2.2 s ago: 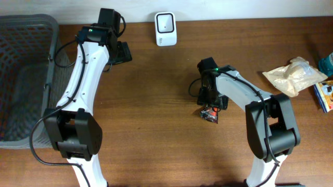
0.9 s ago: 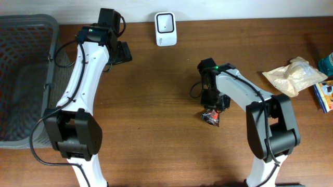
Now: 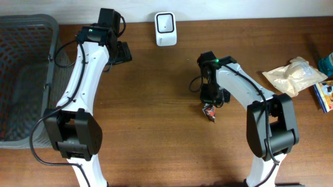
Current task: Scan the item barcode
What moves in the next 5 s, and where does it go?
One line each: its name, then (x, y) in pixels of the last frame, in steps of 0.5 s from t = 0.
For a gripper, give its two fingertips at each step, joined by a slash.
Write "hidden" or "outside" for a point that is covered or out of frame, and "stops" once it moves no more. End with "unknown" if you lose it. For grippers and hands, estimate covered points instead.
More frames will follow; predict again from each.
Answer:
small red and black snack packet: (210, 111) (186, 98) (175, 94) (177, 77) (179, 49) (171, 15) hidden hidden hidden hidden (304, 91)
robot's right gripper: (214, 103)/(214, 103) (183, 91)/(183, 91) (172, 84)/(172, 84) (178, 83)/(178, 83) (185, 41)/(186, 41) (174, 15)/(174, 15) (159, 20)/(159, 20) (193, 25)/(193, 25) (309, 50)/(309, 50) (320, 71)/(327, 76) (312, 52)/(325, 64)

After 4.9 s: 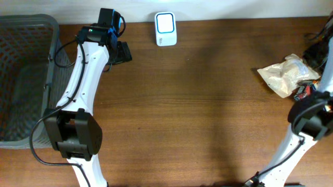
robot's right gripper: (311, 62)/(322, 71) (285, 63)/(318, 84) (258, 117)/(286, 135) (250, 121)/(277, 137) (262, 138)/(294, 150) (265, 144)/(298, 155) (264, 144)/(297, 155) (240, 109)/(268, 107) (232, 111)/(258, 108) (233, 113)/(260, 110) (233, 113)/(260, 111)

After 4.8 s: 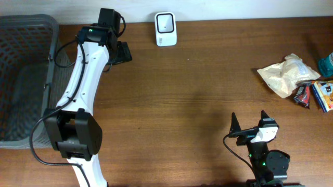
robot's left gripper: (98, 64)/(123, 57) (98, 64)/(123, 57) (97, 71)/(122, 65) (95, 67)/(121, 60) (91, 99)/(121, 103) (92, 114)/(122, 118) (85, 115)/(115, 117) (83, 118)/(112, 118) (75, 121)/(103, 116) (79, 120)/(108, 117) (79, 120)/(108, 117)

